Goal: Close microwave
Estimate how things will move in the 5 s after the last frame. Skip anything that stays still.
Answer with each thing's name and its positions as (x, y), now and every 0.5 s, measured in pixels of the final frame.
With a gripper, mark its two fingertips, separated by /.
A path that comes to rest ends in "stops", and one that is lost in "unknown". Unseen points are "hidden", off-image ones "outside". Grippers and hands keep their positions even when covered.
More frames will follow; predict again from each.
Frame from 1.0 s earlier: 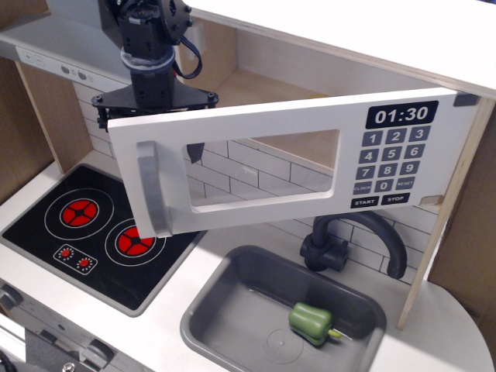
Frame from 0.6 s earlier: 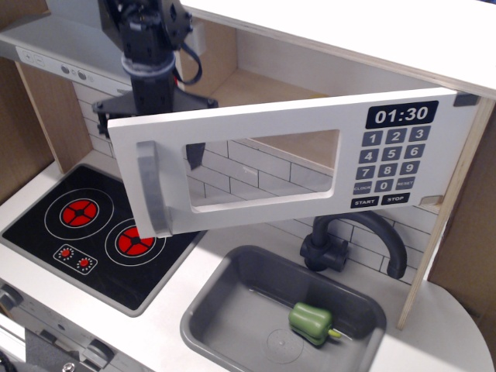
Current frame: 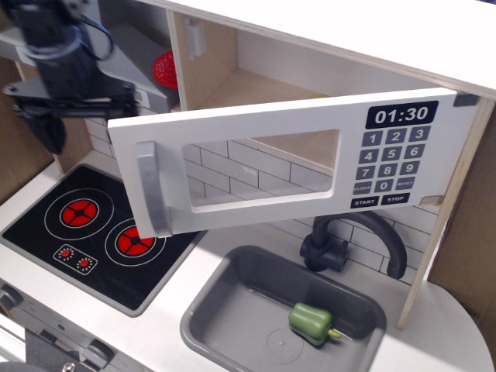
white microwave door: (293, 163) (293, 162) (295, 155) (296, 149) (297, 143) (298, 138) (298, 138) (298, 138) (306, 124) (319, 112) (325, 109)
black robot gripper: (57, 154)/(124, 155) (13, 183)/(80, 189) (31, 189)/(99, 195) (48, 196)/(117, 200) (58, 192)/(127, 196) (60, 187)/(133, 191) (77, 236)/(164, 245) (171, 229)/(243, 229) (200, 190)/(263, 185) (211, 157)/(269, 154) (219, 146)/(274, 142)

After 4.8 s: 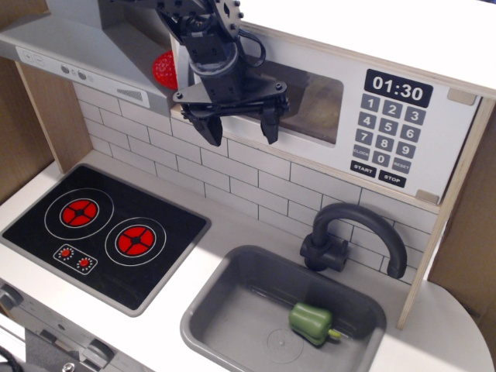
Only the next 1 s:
black robot gripper: (216, 146)/(272, 143) (214, 150)/(270, 145) (179, 167)/(238, 165)

